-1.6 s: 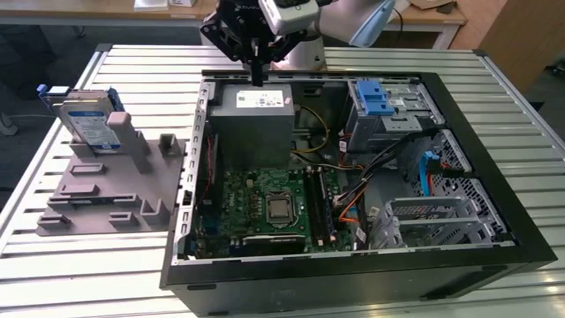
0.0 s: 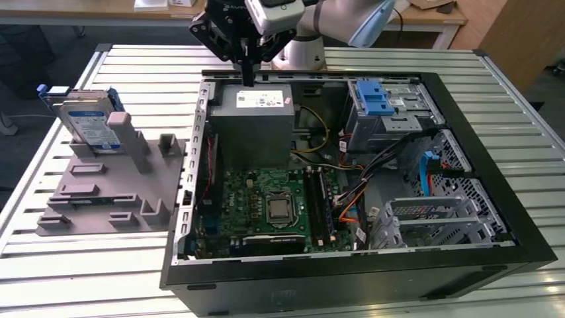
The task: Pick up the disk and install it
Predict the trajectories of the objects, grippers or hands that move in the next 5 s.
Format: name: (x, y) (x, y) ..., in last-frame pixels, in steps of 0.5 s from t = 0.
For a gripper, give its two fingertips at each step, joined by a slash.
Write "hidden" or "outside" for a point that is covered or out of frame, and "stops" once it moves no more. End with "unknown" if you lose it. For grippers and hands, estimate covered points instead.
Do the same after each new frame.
gripper: (251, 85)/(251, 85) (251, 85)/(250, 85) (249, 85)/(249, 85) (247, 85)/(246, 85) (246, 85)/(245, 85) (245, 85)/(244, 85) (244, 85)/(243, 85) (243, 85)/(243, 85) (242, 85)/(242, 85) (239, 85)/(239, 85) (235, 84)/(234, 84)

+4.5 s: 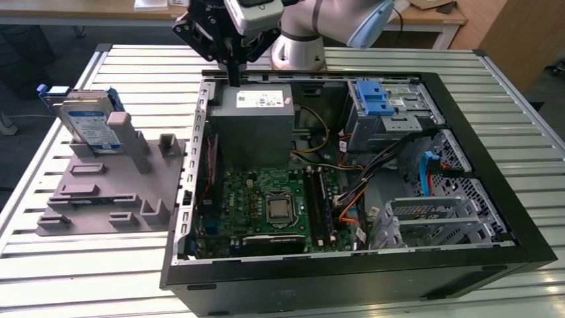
gripper: (239, 85)/(239, 85) (235, 84)/(234, 84) (234, 84)/(233, 84) (234, 84)/(233, 84) (233, 84)/(233, 84) (232, 84)/(232, 84) (231, 84)/(230, 84) (229, 84)/(229, 84) stops

